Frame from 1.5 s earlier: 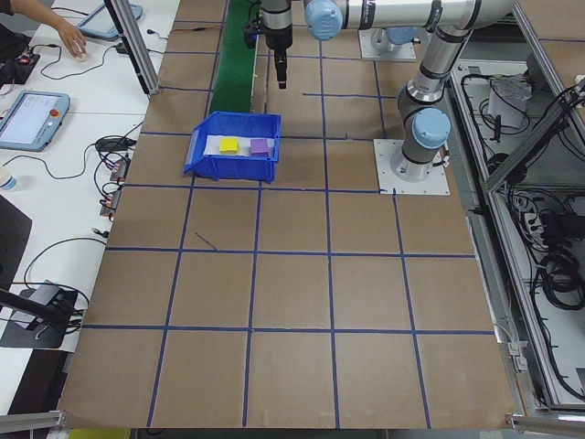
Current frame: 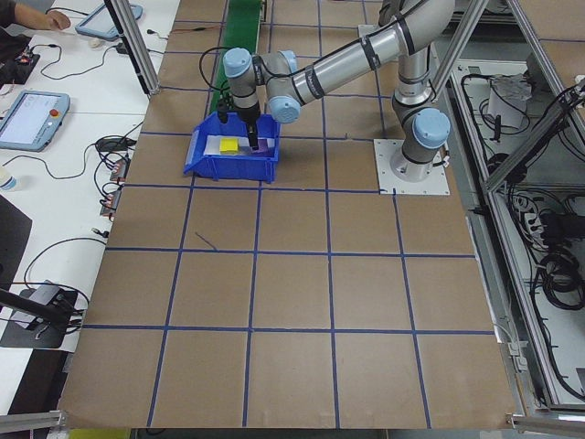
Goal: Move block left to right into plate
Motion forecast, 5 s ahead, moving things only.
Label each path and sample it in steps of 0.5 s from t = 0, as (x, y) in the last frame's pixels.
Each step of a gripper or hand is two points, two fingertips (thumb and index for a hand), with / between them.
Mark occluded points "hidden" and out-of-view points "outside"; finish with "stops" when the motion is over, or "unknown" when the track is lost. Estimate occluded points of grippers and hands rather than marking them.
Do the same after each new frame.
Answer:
purple block: (260, 148) (260, 148) (260, 148) (254, 131) (247, 108) (240, 85) (238, 88) (236, 92) (234, 95) (235, 90) (236, 85)
small round beige object: (94, 43) (95, 43) (96, 43) (89, 47) (80, 52) (70, 58) (74, 60) (78, 62) (82, 64) stops
right gripper: (255, 150)/(254, 140) (257, 152)/(256, 142) (258, 153)/(257, 143) (253, 136)/(253, 126) (246, 112)/(246, 103) (239, 89)/(240, 81) (236, 93)/(237, 84) (234, 96)/(235, 88) (231, 100)/(232, 91) (229, 106)/(230, 97) (226, 112)/(227, 103)
human hand: (58, 29)/(67, 27) (72, 34)/(80, 32) (86, 38)/(94, 37) (82, 44)/(89, 44) (72, 51)/(79, 51) (63, 58)/(69, 58) (62, 51)/(70, 52) (62, 44)/(70, 46) (61, 38)/(70, 40) (61, 41)/(72, 42) (60, 45)/(74, 46)

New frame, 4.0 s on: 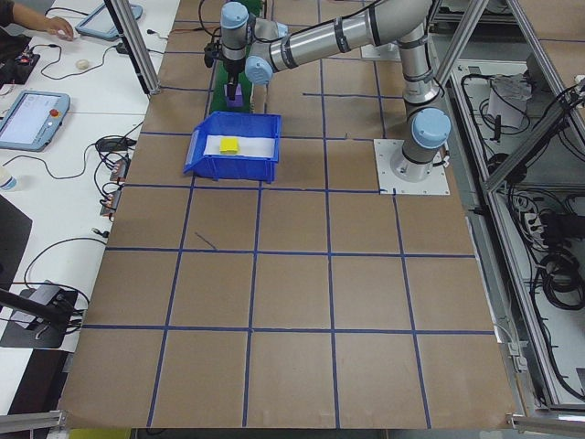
purple block: (234, 95) (235, 90) (236, 85) (236, 79) (236, 72) hidden hidden hidden hidden hidden hidden
yellow block: (229, 146) (229, 146) (229, 146) (229, 146) (229, 146) (226, 140) (225, 129) (230, 98) stops
right gripper: (231, 101)/(232, 91) (228, 107)/(229, 98) (226, 114)/(227, 105) (224, 143)/(224, 133) (228, 152)/(228, 141) (226, 147)/(226, 136) (225, 135)/(225, 125) (229, 104)/(230, 95) (232, 99)/(233, 90) (232, 103)/(232, 94) (236, 97)/(236, 87)

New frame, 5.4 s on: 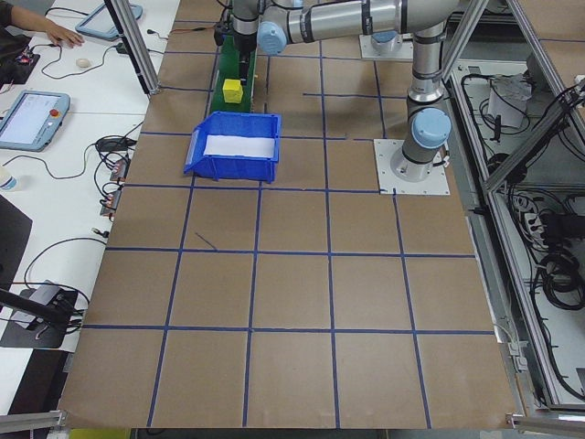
purple block: hidden hidden hidden (243, 25) (244, 21) (245, 16) (245, 12) (246, 9) (246, 6) (247, 4) hidden
yellow block: (232, 91) (233, 85) (234, 80) (235, 74) (236, 69) (236, 63) (237, 58) (238, 53) (238, 49) (239, 44) (239, 39)
right gripper: (243, 84)/(244, 75) (265, 77)/(266, 68) (286, 70)/(287, 61) (296, 66)/(297, 58) (294, 67)/(295, 58) (289, 66)/(290, 58) (286, 68)/(287, 59) (285, 72)/(286, 64) (283, 76)/(284, 68) stops

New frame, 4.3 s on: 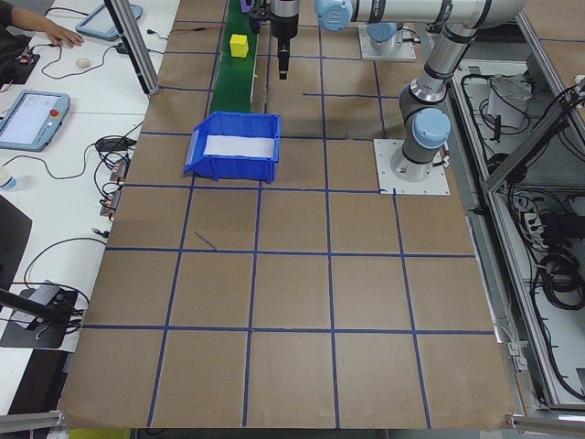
yellow block: (239, 46) (239, 41) (240, 36) (241, 31) (242, 27) (242, 23) (243, 18) (243, 14) (244, 10) (245, 7) (245, 5)

